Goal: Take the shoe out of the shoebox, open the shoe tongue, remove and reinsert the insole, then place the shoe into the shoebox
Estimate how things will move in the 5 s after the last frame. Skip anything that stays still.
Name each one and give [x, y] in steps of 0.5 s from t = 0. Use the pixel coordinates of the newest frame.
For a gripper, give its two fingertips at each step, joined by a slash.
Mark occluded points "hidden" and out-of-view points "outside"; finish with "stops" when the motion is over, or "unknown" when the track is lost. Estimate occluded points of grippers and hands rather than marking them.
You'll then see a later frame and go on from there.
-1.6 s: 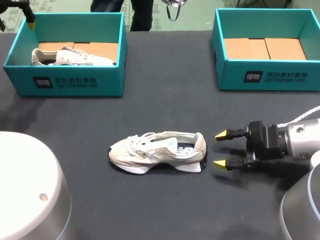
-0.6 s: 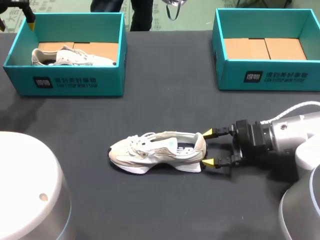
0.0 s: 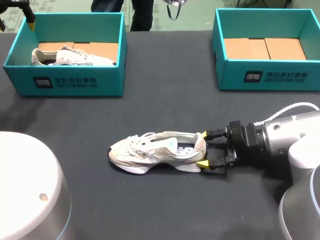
robot's left gripper: [31, 27]/[4, 27] [31, 27]/[4, 27] [31, 27]/[4, 27] [31, 27]/[4, 27] [31, 27]/[4, 27] [31, 27]/[4, 27] [40, 28]/[14, 28] [51, 38]/[22, 43] [62, 42]/[33, 50] [85, 65]/[62, 81] [91, 77]/[74, 94]
robot's right gripper: [198, 163]/[197, 141] [193, 164]/[193, 142] [189, 165]/[189, 143] [186, 166]/[187, 143] stops

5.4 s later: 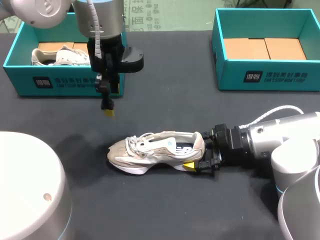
robot's left gripper: [115, 93]/[110, 113] [118, 98]/[129, 116] [117, 104]/[138, 118] [129, 126]/[158, 131] [137, 130]/[168, 131] [147, 138]/[177, 137] [152, 138]/[180, 140] [160, 141]/[177, 142] [161, 143]/[176, 146] [158, 146]/[170, 150] [155, 143]/[164, 146]

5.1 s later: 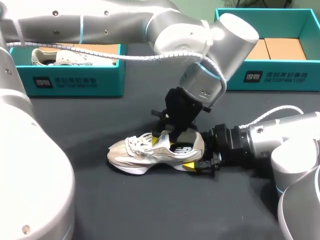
robot's left gripper: [154, 142]/[162, 145] [155, 141]/[157, 141] [147, 141]/[148, 142] [130, 147]/[131, 147] [121, 152]/[122, 152] [113, 158]/[119, 156] [100, 157]/[123, 149] [114, 129]/[137, 124] [141, 111]/[153, 113] [158, 103]/[158, 103] [159, 97]/[159, 97]

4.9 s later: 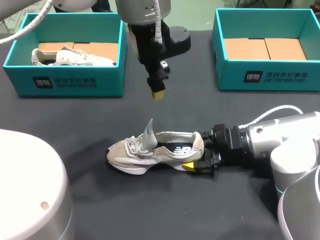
robot's left gripper: [159, 97]/[159, 97] [166, 112]/[166, 112] [162, 115]/[162, 115] [169, 130]/[169, 130] [172, 133]/[172, 133] [176, 142]/[176, 142] [178, 148]/[178, 148] [175, 151]/[175, 151] [168, 158]/[168, 158] [165, 159]/[164, 164] [162, 156]/[161, 166]

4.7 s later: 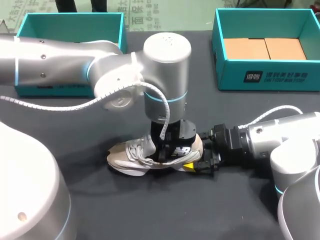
black and blue insole: [155, 154] [156, 153] [156, 152] [156, 151] [156, 149] [156, 146] [155, 141] [165, 139] [166, 139] [168, 141] [169, 142]
robot's left gripper: [164, 157]/[163, 165] [162, 154]/[161, 164] [160, 152]/[160, 155] [160, 153]/[160, 154] [158, 149]/[158, 150] [157, 145]/[157, 145] [156, 140]/[156, 141] [168, 135]/[168, 136] [170, 129]/[172, 139] [174, 128]/[177, 142] [178, 130]/[182, 146]

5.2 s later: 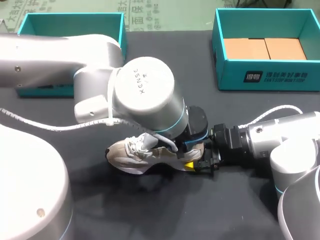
black and blue insole: [169, 142] [169, 142] [170, 141] [171, 139] [175, 136] [184, 131] [190, 127] [195, 123] [203, 114] [210, 104] [208, 96]
robot's left gripper: [180, 132]/[184, 147] [180, 134]/[184, 150] [179, 133]/[183, 146] [181, 131]/[183, 138] [181, 133]/[182, 134] [195, 124]/[196, 126] [211, 116]/[211, 118] [209, 115]/[210, 117] [222, 102]/[223, 104] [224, 93]/[225, 94] [226, 76]/[227, 77]

